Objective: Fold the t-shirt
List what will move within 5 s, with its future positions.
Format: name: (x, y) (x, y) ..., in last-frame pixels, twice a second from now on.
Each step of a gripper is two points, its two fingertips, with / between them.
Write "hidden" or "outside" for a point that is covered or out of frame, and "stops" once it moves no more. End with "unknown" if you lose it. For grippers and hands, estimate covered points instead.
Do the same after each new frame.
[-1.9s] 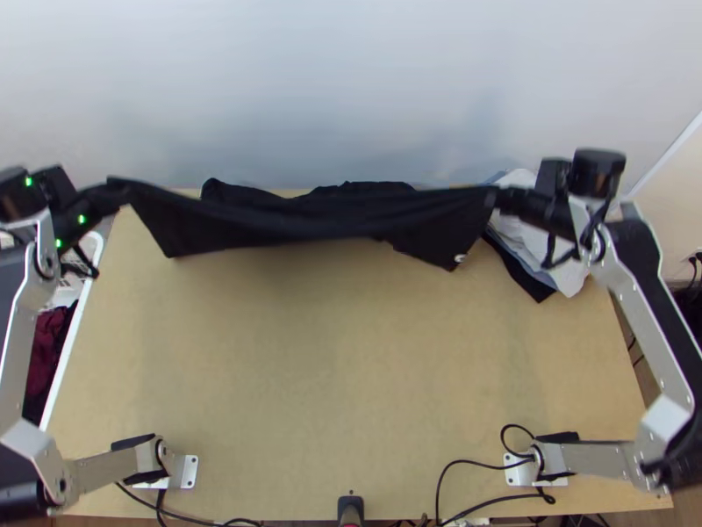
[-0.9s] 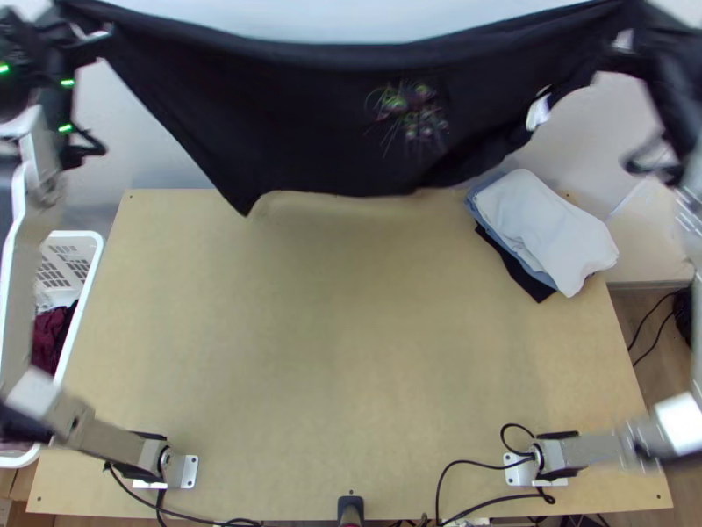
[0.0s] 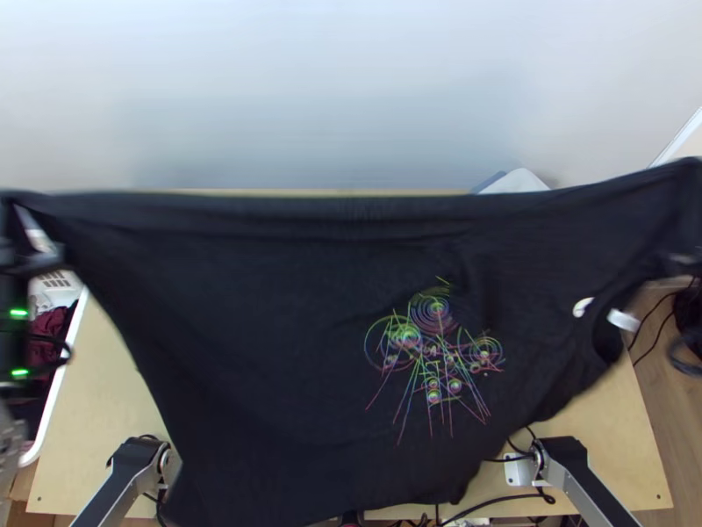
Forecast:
black t-shirt with colorful print: (353, 335) (337, 362) (343, 341) (344, 324) (342, 318) (342, 319) (342, 321) (342, 329) (342, 333) stops
robot's left gripper: outside/(48, 176) (133, 242)/(177, 231) (174, 206)/(181, 203) (163, 192)/(200, 179) (186, 202)/(219, 189) (190, 218)/(220, 202) (175, 233)/(206, 217) (167, 250)/(197, 233) (177, 254)/(182, 251) (184, 273)/(184, 273) (187, 285)/(187, 285)
robot's right gripper: (688, 149)/(688, 149) (495, 236)/(495, 236) (484, 208)/(484, 208) (468, 188)/(468, 188) (467, 186)/(467, 186) (468, 202)/(468, 202) (471, 214)/(471, 214) (487, 232)/(487, 232) (489, 247)/(489, 247) (489, 257)/(489, 257) (494, 259)/(494, 259)

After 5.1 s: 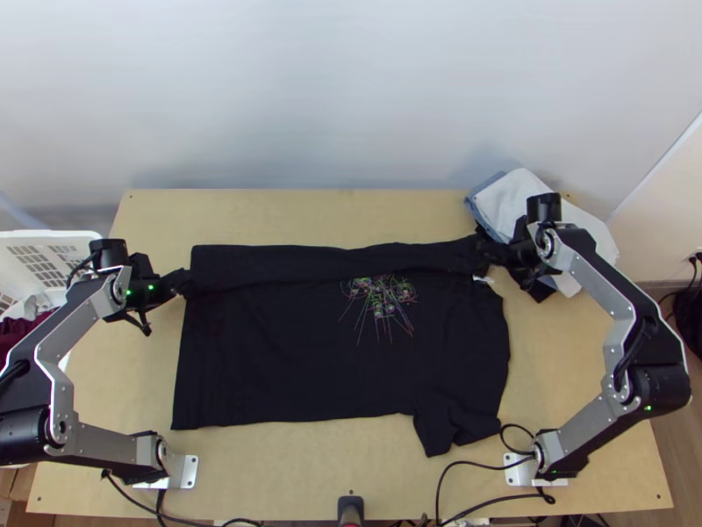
robot's left gripper: (187, 286)/(187, 286) (168, 283)/(168, 283) (161, 279)/(161, 279) (161, 282)/(161, 282) (158, 283)/(158, 283) (168, 320)/(168, 320) (152, 357)/(152, 357) (168, 400)/(168, 400) (173, 425)/(173, 425) (177, 424)/(177, 424) (176, 418)/(176, 418)
robot's right gripper: (496, 258)/(496, 258) (504, 268)/(504, 268) (507, 355)/(507, 355) (499, 383)/(499, 383) (497, 397)/(497, 397) (490, 396)/(490, 396) (488, 395)/(488, 395) (486, 394)/(486, 394) stops

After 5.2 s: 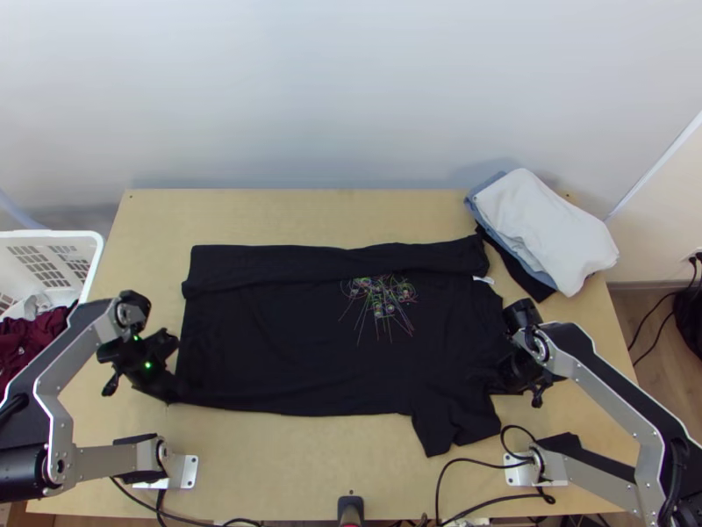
black t-shirt with colorful print: (344, 333) (348, 326) (348, 306) (345, 297) (343, 287) (341, 281) stops
robot's left gripper: (173, 400)/(173, 400) (185, 350)/(185, 350) (174, 316)/(174, 316) (172, 279)/(172, 279) (187, 256)/(187, 256) (193, 252)/(193, 252) (194, 249)/(194, 249) (183, 241)/(183, 241) (185, 272)/(185, 272) (190, 279)/(190, 279) (213, 280)/(213, 280)
robot's right gripper: (485, 389)/(485, 389) (485, 349)/(485, 349) (497, 326)/(497, 326) (495, 289)/(495, 289) (484, 245)/(484, 245) (479, 234)/(479, 234) (474, 233)/(474, 233) (474, 229)/(474, 229) (471, 205)/(471, 205) (495, 150)/(495, 150) (497, 142)/(497, 142)

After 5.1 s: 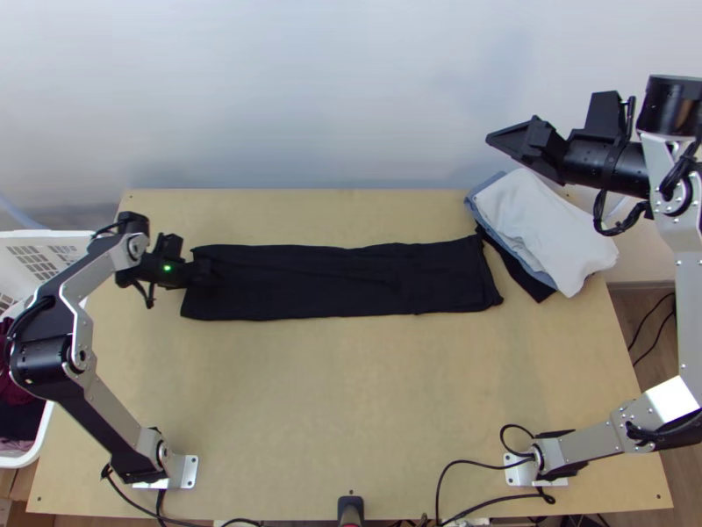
black t-shirt with colorful print: (341, 281) (339, 280) (274, 287) (281, 283) (301, 283) (320, 282) (340, 281) (346, 281) (350, 283) stops
robot's left gripper: (219, 281)/(219, 281) (215, 282)/(215, 282) (147, 291)/(147, 291) (170, 256)/(170, 256) (246, 235)/(246, 235) (316, 247)/(316, 247) (349, 252)/(349, 252) (375, 259)/(375, 259) (406, 282)/(406, 282) (424, 253)/(424, 253) (338, 158)/(338, 158)
robot's right gripper: (499, 141)/(499, 141) (506, 138)/(506, 138) (514, 144)/(514, 144) (508, 169)/(508, 169) (507, 190)/(507, 190) (505, 216)/(505, 216) (490, 243)/(490, 243) (485, 251)/(485, 251) (479, 260)/(479, 260) (469, 276)/(469, 276) (424, 271)/(424, 271)

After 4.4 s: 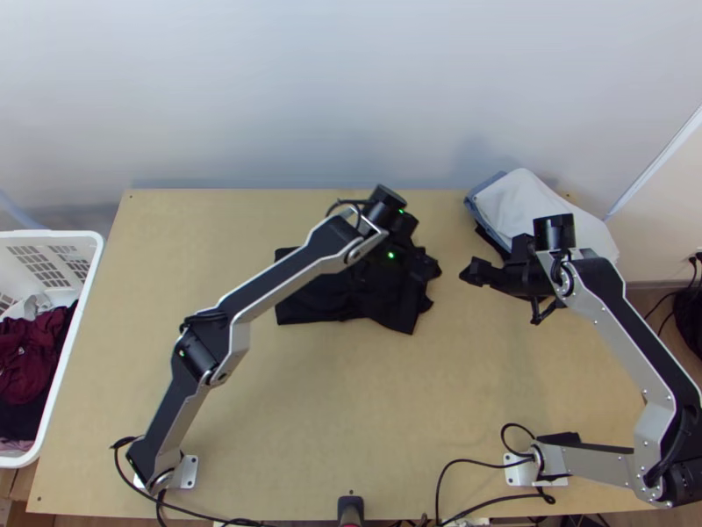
black t-shirt with colorful print: (352, 284) (352, 284) (352, 284) (351, 285) (341, 286) (366, 256) (457, 178) (523, 135) (531, 139) (531, 136) (528, 149)
robot's left gripper: (431, 266)/(431, 266) (361, 178)/(361, 178) (234, 109)/(234, 109) (143, 96)/(143, 96) (71, 100)/(71, 100) (65, 105)/(65, 105) (61, 108)/(61, 108) stops
robot's right gripper: (475, 277)/(475, 277) (427, 278)/(427, 278) (423, 270)/(423, 270) (407, 271)/(407, 271) (365, 271)/(365, 271) (370, 248)/(370, 248) (461, 134)/(461, 134) (556, 86)/(556, 86) (553, 99)/(553, 99) (554, 95)/(554, 95) (546, 110)/(546, 110)

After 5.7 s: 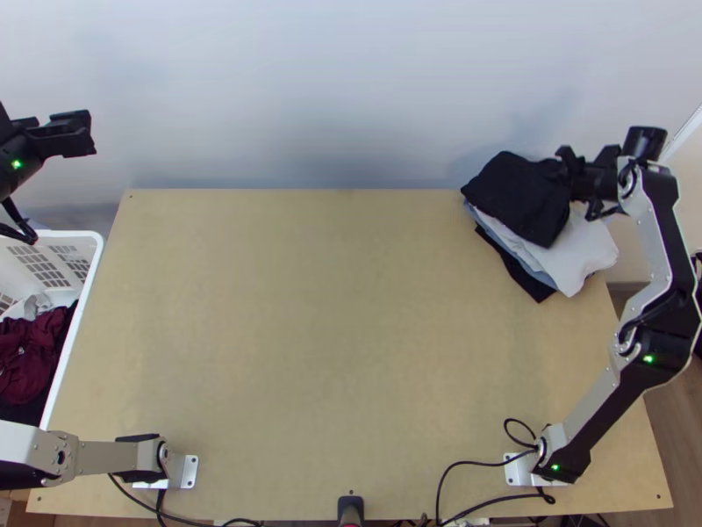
black t-shirt with colorful print: (520, 197) (528, 206) (537, 214) stops
robot's left gripper: (67, 112)/(67, 112) (70, 116)/(70, 116) (68, 112)/(68, 112) (66, 111)/(66, 111) (60, 109)/(60, 109) (59, 109)/(59, 109) (5, 87)/(5, 87) outside outside (91, 270)/(91, 270) (129, 308)/(129, 308)
robot's right gripper: (547, 174)/(547, 174) (568, 203)/(568, 203) (614, 216)/(614, 216) (605, 168)/(605, 168) (584, 218)/(584, 218) (606, 166)/(606, 166) (534, 184)/(534, 184) (634, 65)/(634, 65) outside (582, 254)/(582, 254) (542, 294)/(542, 294)

